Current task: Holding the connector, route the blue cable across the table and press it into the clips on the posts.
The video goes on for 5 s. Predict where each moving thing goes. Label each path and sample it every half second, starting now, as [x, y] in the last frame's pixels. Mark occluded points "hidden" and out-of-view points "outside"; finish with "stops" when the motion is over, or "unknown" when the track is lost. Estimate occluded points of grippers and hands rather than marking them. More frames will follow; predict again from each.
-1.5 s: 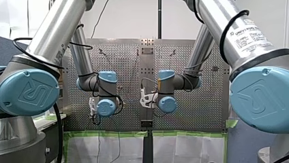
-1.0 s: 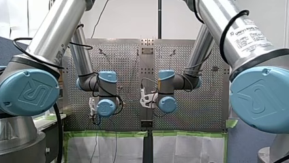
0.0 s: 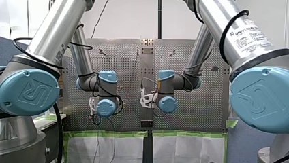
blue cable with connector: [112, 126] [112, 126] [112, 126] [113, 126] [112, 126] [111, 126] [110, 127] [110, 127] [106, 127] [102, 126] [101, 120]
robot's left gripper: [118, 98] [118, 98] [118, 98] [118, 98] [118, 98] [118, 98] [117, 104] [117, 104] [117, 104] [112, 104] [108, 92]
robot's right gripper: [154, 97] [154, 97] [154, 97] [154, 97] [154, 97] [154, 97] [154, 97] [154, 99] [155, 114] [153, 112] [144, 91]

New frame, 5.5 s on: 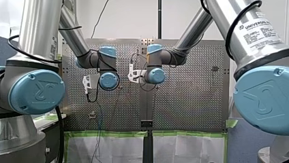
blue cable with connector: [100, 114] [96, 111] [95, 108] [94, 106] [93, 103] [92, 101] [91, 100] [91, 99] [89, 98] stops
robot's left gripper: [107, 78] [105, 68] [102, 59] [98, 56] [97, 51] [96, 48] [95, 50] [94, 51] [89, 50] [93, 55] [92, 57]
robot's right gripper: [139, 78] [136, 77] [129, 70] [127, 63] [126, 54] [124, 51] [123, 51] [122, 53] [123, 51] [125, 47] [126, 46]

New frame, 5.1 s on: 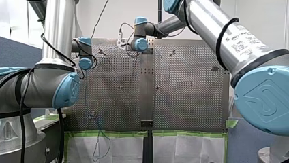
blue cable with connector: [88, 97] [89, 97] [90, 97] [91, 97] [91, 97] [91, 97] [92, 97] [91, 97] [91, 97] [91, 97] [95, 98]
robot's left gripper: [92, 58] [90, 56] [93, 58] [93, 56] [98, 51] [104, 50] [107, 49] [108, 50] [108, 50] [107, 52] [107, 60]
robot's right gripper: [125, 47] [125, 52] [126, 56] [126, 56] [126, 57] [126, 57] [126, 57] [127, 57] [128, 58] [128, 59] [129, 65]

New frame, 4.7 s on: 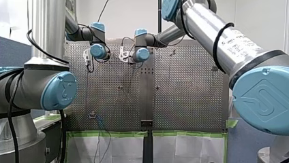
blue cable with connector: [90, 97] [98, 98] [103, 99] [104, 98] [104, 96] stops
robot's left gripper: [107, 54] [107, 67] [109, 80] [110, 88] [111, 88] [112, 88] [111, 86] [110, 86] [109, 88] [109, 87] [113, 85]
robot's right gripper: [129, 61] [130, 69] [132, 80] [134, 88] [137, 90] [139, 89] [144, 88] stops

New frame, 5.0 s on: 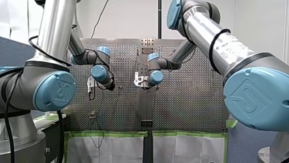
blue cable with connector: [104, 95] [104, 95] [104, 95] [104, 95] [104, 95] [104, 95] [104, 95] [104, 92] [104, 89] [105, 84] [107, 79]
robot's left gripper: [113, 85] [121, 84] [130, 86] [130, 84] [130, 88] [129, 89] [128, 88] [128, 83] [128, 75] [127, 66] [127, 55]
robot's right gripper: [144, 87] [146, 87] [148, 87] [149, 87] [149, 87] [149, 87] [150, 87] [150, 82] [152, 74] [154, 67] [155, 55]

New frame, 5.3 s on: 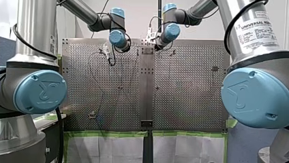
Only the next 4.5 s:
blue cable with connector: [108, 76] [115, 73] [116, 75] [117, 76] stops
robot's left gripper: [127, 46] [130, 47] [129, 51] [129, 52] [129, 55] [128, 54] [128, 55] [125, 57] [125, 55] [126, 57]
robot's right gripper: [156, 47] [159, 38] [158, 48] [160, 50] [163, 52] [167, 52] [168, 51] [165, 51] [164, 49] [164, 48]

